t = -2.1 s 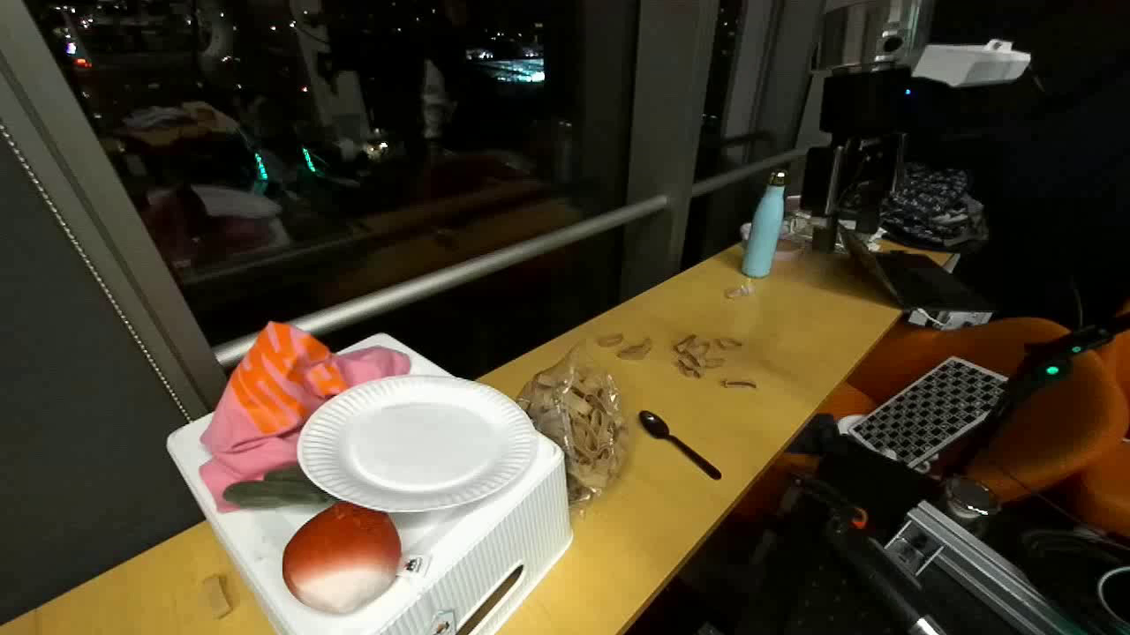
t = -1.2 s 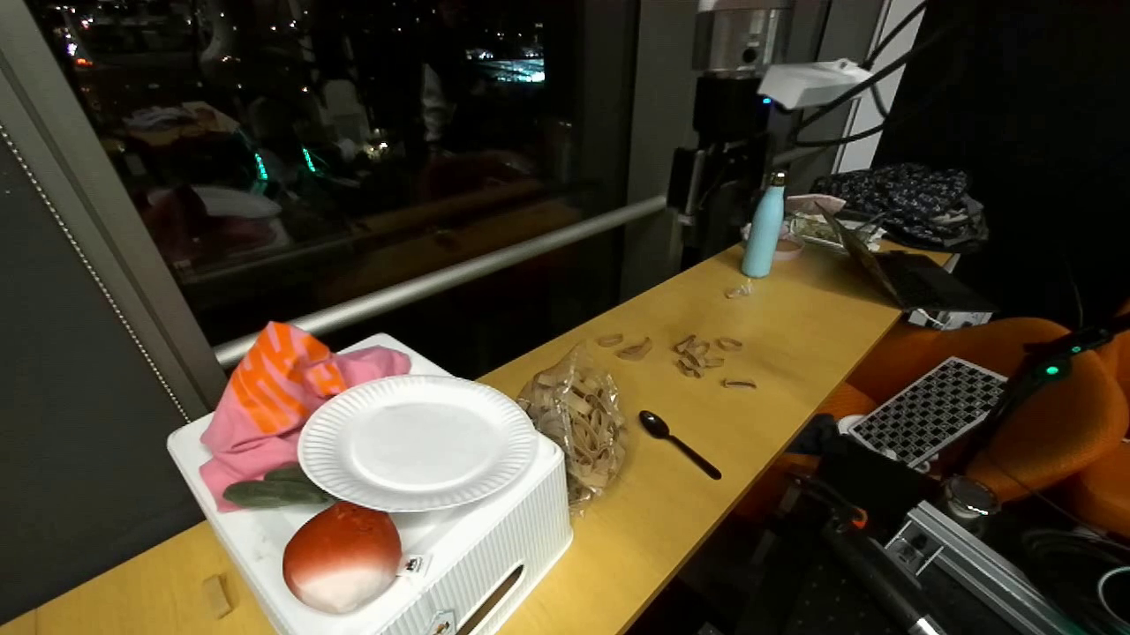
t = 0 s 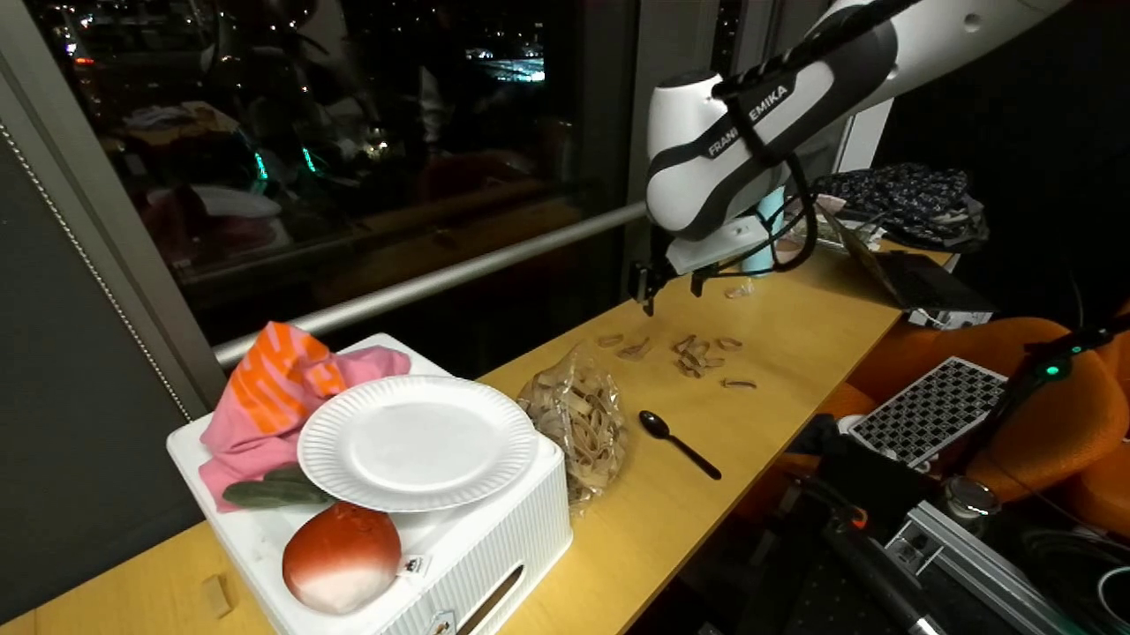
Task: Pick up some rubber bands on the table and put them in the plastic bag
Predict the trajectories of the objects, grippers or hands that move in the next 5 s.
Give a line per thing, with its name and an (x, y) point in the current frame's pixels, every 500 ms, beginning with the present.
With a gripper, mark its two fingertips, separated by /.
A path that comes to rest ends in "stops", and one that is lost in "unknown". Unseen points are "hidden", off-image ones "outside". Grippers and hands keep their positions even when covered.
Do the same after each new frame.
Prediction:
clump of tan rubber bands: (696, 363) (696, 363) (696, 363) (696, 363) (696, 363) (696, 363) (692, 363) (691, 367) (685, 360) (656, 319) (630, 308)
gripper: (696, 293)/(652, 311) (680, 320)/(638, 338) (697, 350)/(655, 367) (726, 358)/(684, 375) (718, 352)/(678, 368) (705, 352)/(667, 370) (708, 356)/(672, 373) (706, 362)/(692, 368) (690, 369)/(685, 371) (670, 300)/(665, 302) (615, 318)/(609, 320)

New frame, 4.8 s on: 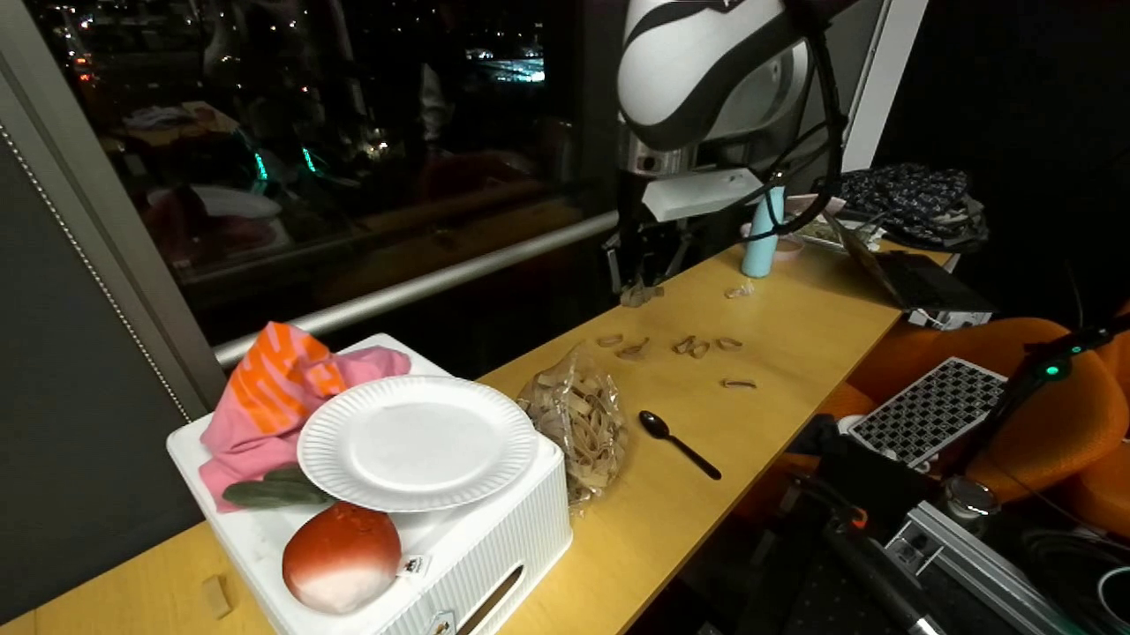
clump of tan rubber bands: (639, 295) (616, 327) (594, 359) (594, 377) (610, 386) (627, 394) (620, 394) (603, 407) (604, 411) (599, 393) (588, 401)
gripper: (643, 300)/(637, 301) (591, 350)/(584, 352) (599, 376)/(592, 379) (592, 396)/(586, 399) (609, 400)/(602, 402) (630, 410)/(624, 412) (637, 395)/(631, 398) (598, 420)/(592, 423) (610, 418)/(604, 421) (603, 390)/(597, 393) (587, 403)/(582, 406)

